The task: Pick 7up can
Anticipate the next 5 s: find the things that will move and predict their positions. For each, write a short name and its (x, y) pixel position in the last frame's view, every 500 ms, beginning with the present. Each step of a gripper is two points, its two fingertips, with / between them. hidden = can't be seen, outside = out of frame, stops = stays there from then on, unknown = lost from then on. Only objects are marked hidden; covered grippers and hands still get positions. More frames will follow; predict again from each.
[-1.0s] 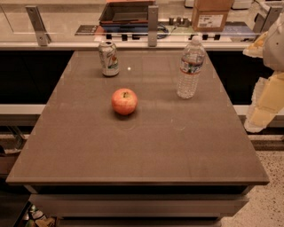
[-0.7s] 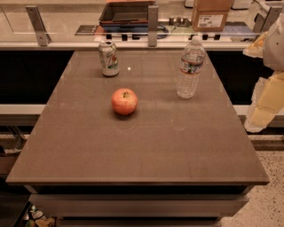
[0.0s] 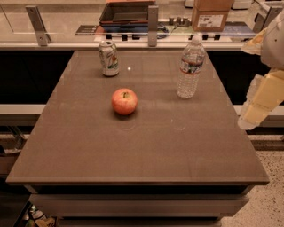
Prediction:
robot gripper: (244, 125)/(243, 49) (218, 120)/(217, 43) (195, 114)/(197, 40) (176, 105)/(188, 38) (160, 94)/(185, 38) (149, 88)/(180, 35) (134, 82)/(168, 34) (119, 76)/(153, 33) (104, 70)/(138, 32) (94, 72)/(129, 37) (92, 71)/(128, 38)

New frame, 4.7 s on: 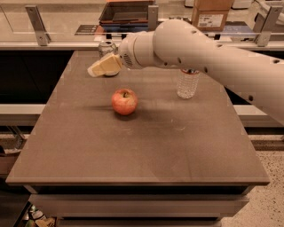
7up can: (109, 59) (109, 59) (109, 59) (109, 59) (109, 59) (109, 59) (111, 56) (110, 56) (109, 57) (108, 55) (107, 48)
robot gripper: (90, 72)/(126, 38) (92, 70)/(129, 38) (94, 68)/(132, 39) (95, 65)/(134, 38) (94, 61)/(131, 35) (93, 58)/(125, 35) (97, 51)/(112, 40) (97, 51)/(111, 40) (97, 51)/(110, 41) (95, 50)/(108, 39) (95, 42)/(108, 30)

